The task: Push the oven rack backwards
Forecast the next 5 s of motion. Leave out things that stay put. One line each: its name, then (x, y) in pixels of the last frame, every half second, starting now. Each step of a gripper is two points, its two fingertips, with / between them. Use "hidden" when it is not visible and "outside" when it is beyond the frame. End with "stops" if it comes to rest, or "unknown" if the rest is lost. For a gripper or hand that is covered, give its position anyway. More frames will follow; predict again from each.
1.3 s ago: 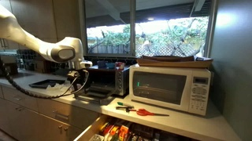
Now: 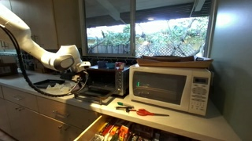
metal oven rack: (97, 87) (98, 87) (99, 86) (99, 86) (99, 86) (99, 86) (99, 86) (100, 85) (104, 84) (105, 84) (106, 83)
gripper: (90, 89)/(81, 87) (94, 88)/(86, 86) (98, 84)/(90, 83) (101, 79)/(93, 79) (98, 76)/(90, 75) (93, 83)/(84, 81) (94, 85)/(85, 83) (98, 86)/(89, 84) (102, 84)/(93, 83) (106, 81)/(97, 81) (102, 81)/(94, 81)

